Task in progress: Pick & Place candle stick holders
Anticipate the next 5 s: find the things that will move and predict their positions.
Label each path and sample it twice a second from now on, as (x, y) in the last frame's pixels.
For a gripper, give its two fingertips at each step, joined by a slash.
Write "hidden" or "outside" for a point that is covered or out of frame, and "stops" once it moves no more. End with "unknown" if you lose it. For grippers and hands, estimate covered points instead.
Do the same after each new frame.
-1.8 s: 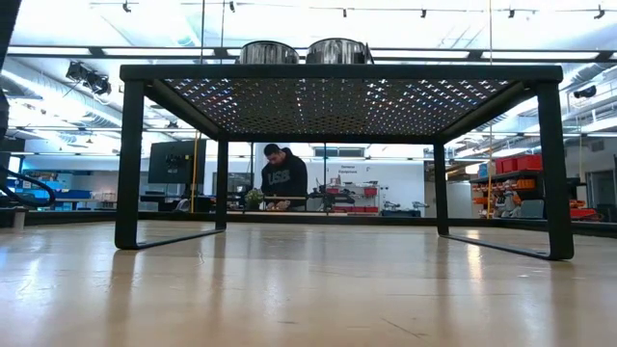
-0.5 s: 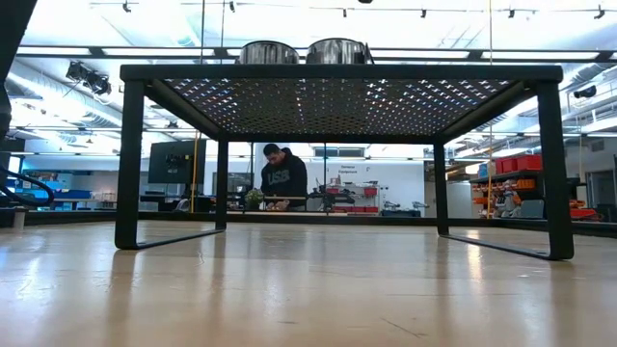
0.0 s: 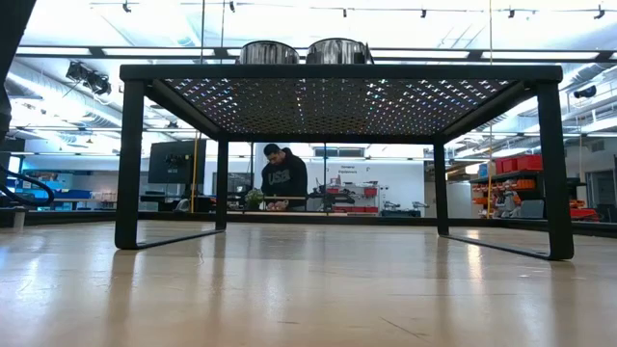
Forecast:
pink ribbed glass candle holder: hidden hidden hidden hidden hidden hidden (228, 10) (248, 13) (245, 17) (247, 17) (251, 33)
robot's left gripper: outside outside outside outside (216, 0)/outside (204, 28)/outside (253, 43)/outside (252, 48)/outside (261, 73)/(281, 25) (263, 74)/(283, 26) (260, 80)/(285, 23)

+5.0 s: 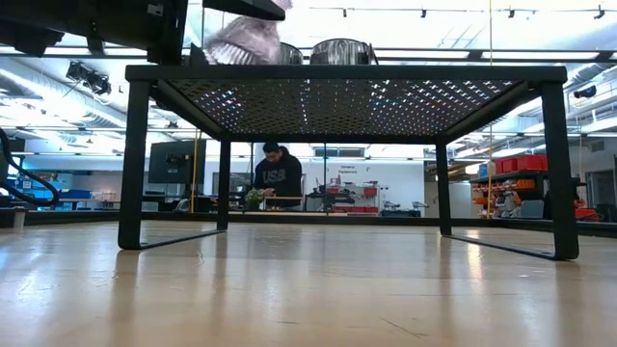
pink ribbed glass candle holder: (251, 33) (282, 49) stops
robot's left gripper: (260, 80)/(285, 23) (261, 79)/(282, 30) (267, 44)/outside (223, 18)/outside outside outside stops

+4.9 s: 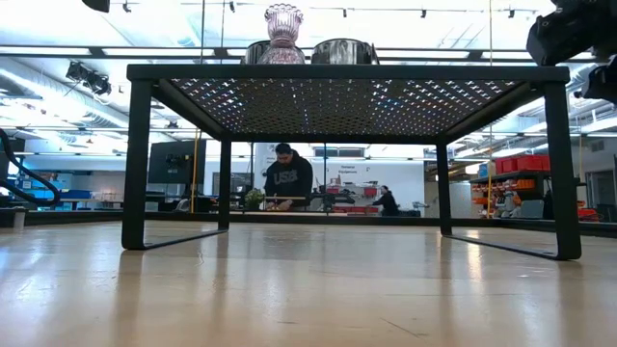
shiny metal cup: hidden hidden hidden hidden hidden hidden hidden (504, 14) (463, 36) (437, 57) (432, 63)
robot's right gripper: outside outside outside outside outside outside outside outside/(548, 17) (447, 4)/(443, 38) (431, 30)/(431, 56) (431, 48)/(430, 71)

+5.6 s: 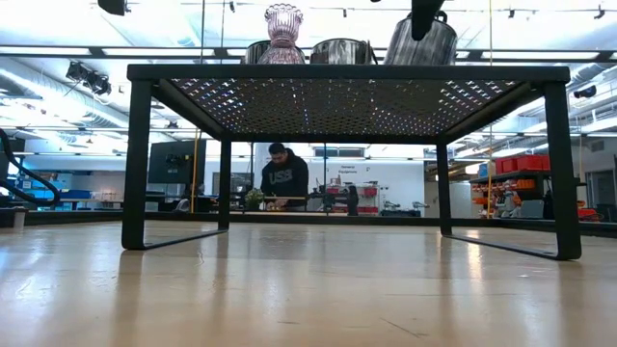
shiny metal cup: (419, 65) (422, 66) (421, 68) (416, 70) (405, 78) stops
robot's right gripper: (416, 43)/(416, 70) (419, 42)/(417, 70) (419, 42)/(416, 70) (415, 45)/(412, 71) (408, 44)/(404, 69) (421, 52)/(421, 72) (424, 24)/(422, 60) (427, 0)/(421, 48) outside/(424, 21) outside outside

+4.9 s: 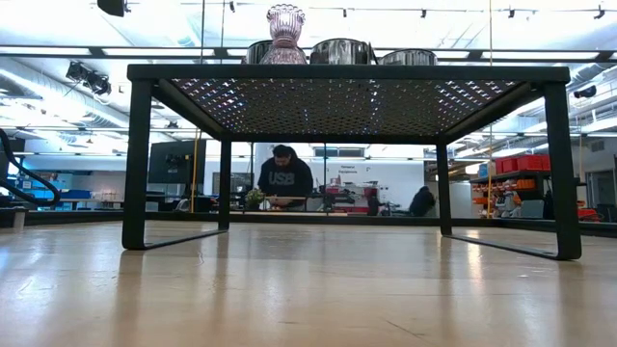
pink ribbed glass candle holder: hidden hidden hidden hidden hidden hidden hidden (405, 0) (370, 29) (357, 21) (348, 20)

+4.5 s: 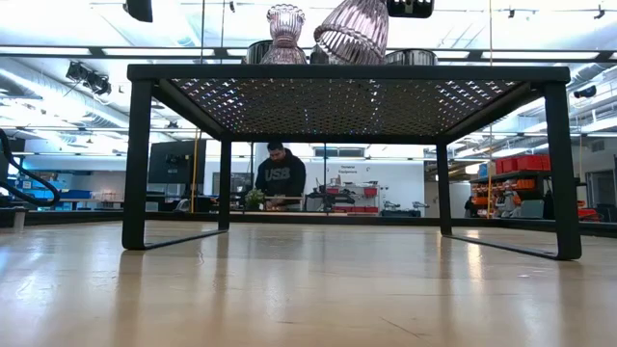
pink ribbed glass candle holder: (357, 21) (348, 20) (376, 39) (380, 48) stops
robot's right gripper: outside outside outside/(369, 3) outside/(358, 10) outside outside outside outside outside outside outside

